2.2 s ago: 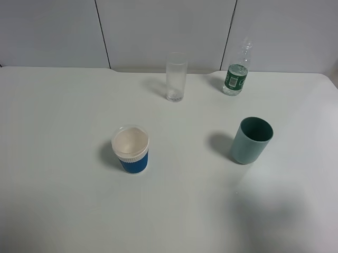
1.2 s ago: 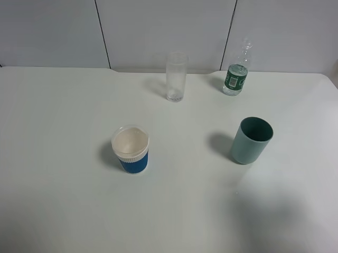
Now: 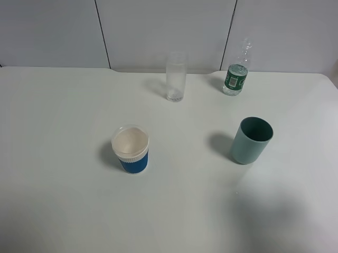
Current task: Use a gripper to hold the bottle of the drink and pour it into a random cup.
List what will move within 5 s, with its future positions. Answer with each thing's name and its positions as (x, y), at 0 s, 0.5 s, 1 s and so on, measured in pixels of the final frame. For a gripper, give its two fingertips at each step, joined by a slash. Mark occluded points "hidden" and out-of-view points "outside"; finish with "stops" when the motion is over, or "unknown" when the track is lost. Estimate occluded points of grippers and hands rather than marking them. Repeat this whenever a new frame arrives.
black robot gripper: outside outside outside outside outside (279, 111)/(270, 100) (267, 106)/(258, 95) (255, 101)/(247, 89) (248, 95)/(242, 85) (246, 87)/(247, 82) (245, 80)/(252, 79)

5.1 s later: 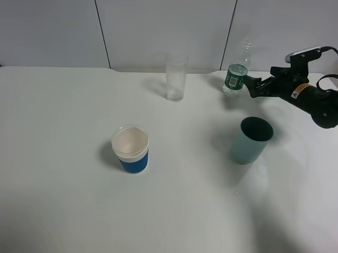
clear plastic bottle with green label: (238, 71) (237, 69) (237, 69) (237, 69) (237, 69) (240, 59) (244, 52) (242, 49) (217, 47) (210, 41) (210, 45)
black robot gripper: (245, 79)/(252, 79) (233, 80)/(243, 76) (225, 79)/(238, 74) (221, 79)/(235, 73) (223, 78)/(234, 73) (226, 68)/(236, 63) (231, 62)/(241, 57) (230, 62)/(241, 56) (207, 60)/(219, 54) (202, 55)/(215, 47) (202, 58)/(215, 49)

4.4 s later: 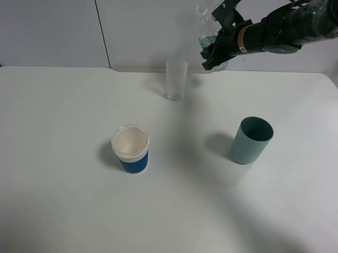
clear plastic bottle with green label: (210, 41) (210, 44) (207, 46) (206, 46) (205, 47) (205, 40) (204, 39) (205, 39) (206, 39) (209, 37) (211, 35)
black robot gripper: (202, 54)/(214, 47) (202, 57)/(215, 49) (199, 60)/(213, 50) (198, 60)/(212, 51) (198, 61)/(211, 51) (196, 54)/(210, 44) (198, 52)/(210, 39) (201, 53)/(209, 36) (203, 53)/(209, 34) (208, 52)/(211, 31) (210, 52)/(211, 30)

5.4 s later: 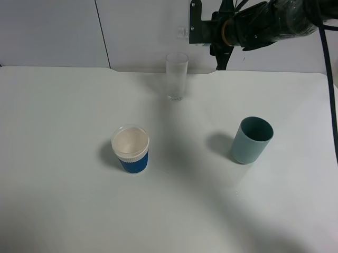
black robot gripper: (211, 52)/(211, 29) (210, 52)/(211, 29) (212, 52)/(211, 29) (213, 52)/(211, 28) (214, 52)/(211, 28) (215, 51)/(212, 27) (216, 51)/(212, 27) stops

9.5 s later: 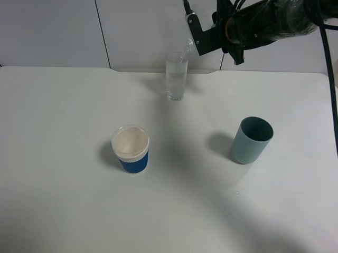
clear plastic bottle with green label: (216, 33) (216, 33) (215, 33) (216, 33) (216, 33) (216, 33) (216, 33) (215, 33) (215, 31) (217, 28) (219, 26)
black robot gripper: (222, 51)/(211, 27) (222, 51)/(211, 27) (222, 50)/(211, 27) (223, 50)/(211, 27) (224, 50)/(211, 27) (224, 50)/(211, 27) (224, 50)/(211, 27) (223, 50)/(209, 27) (220, 47)/(211, 27) (214, 43)/(216, 26) (209, 38)/(222, 25)

